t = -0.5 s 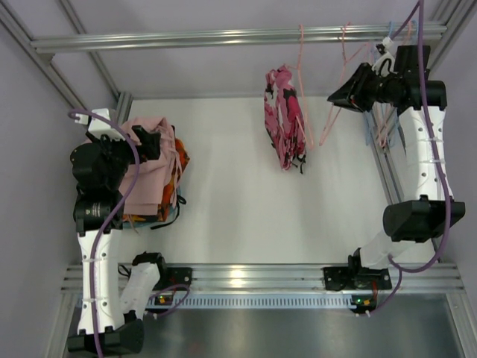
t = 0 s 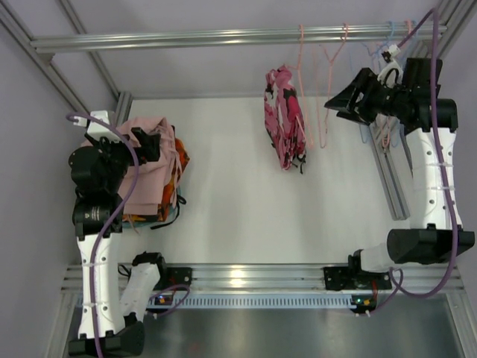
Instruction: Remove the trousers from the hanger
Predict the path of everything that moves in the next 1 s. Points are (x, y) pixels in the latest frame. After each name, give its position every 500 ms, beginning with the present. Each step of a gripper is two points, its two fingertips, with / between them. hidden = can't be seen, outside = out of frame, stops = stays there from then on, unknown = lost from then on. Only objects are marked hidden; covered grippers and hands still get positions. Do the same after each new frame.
pink wire hanger: (328, 85) (332, 84) (342, 84)
robot's left gripper: (128, 135)/(158, 135) (140, 148)/(167, 148) (152, 175)/(177, 181)
robot's right gripper: (326, 105)/(337, 113) (328, 122)/(347, 127) (330, 185)/(355, 174)

